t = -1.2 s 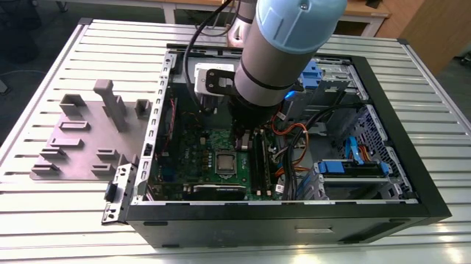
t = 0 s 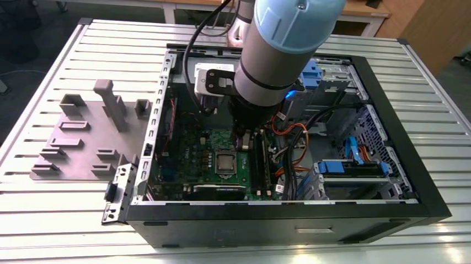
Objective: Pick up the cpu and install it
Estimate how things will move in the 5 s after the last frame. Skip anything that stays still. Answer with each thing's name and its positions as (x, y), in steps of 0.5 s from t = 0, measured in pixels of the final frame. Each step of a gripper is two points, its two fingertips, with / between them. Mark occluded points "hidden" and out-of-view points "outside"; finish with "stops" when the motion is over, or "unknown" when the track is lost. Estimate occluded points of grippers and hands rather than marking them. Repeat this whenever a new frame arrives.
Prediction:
gripper: (238, 141)/(238, 141) (238, 141)/(238, 141) (238, 141)/(238, 141) (239, 140)/(239, 141) (239, 140)/(239, 141) (249, 140)/(249, 141) stops

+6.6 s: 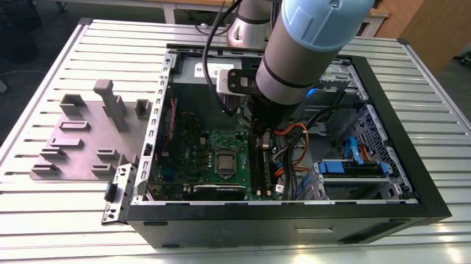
gripper: (255, 140)/(255, 140) (255, 140)/(255, 140) (250, 140)/(250, 140) (248, 140)/(248, 140) (246, 140)/(246, 140) stops

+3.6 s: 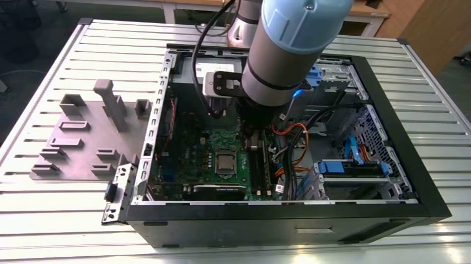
gripper: (245, 141)/(245, 141) (245, 141)/(245, 141) (244, 141)/(244, 141) (244, 142)/(244, 142) (244, 143)/(244, 143) (245, 146)/(245, 146) (245, 149)/(245, 149) (245, 153)/(245, 153) (245, 156)/(245, 156) (245, 159)/(245, 159) (245, 162)/(245, 162)

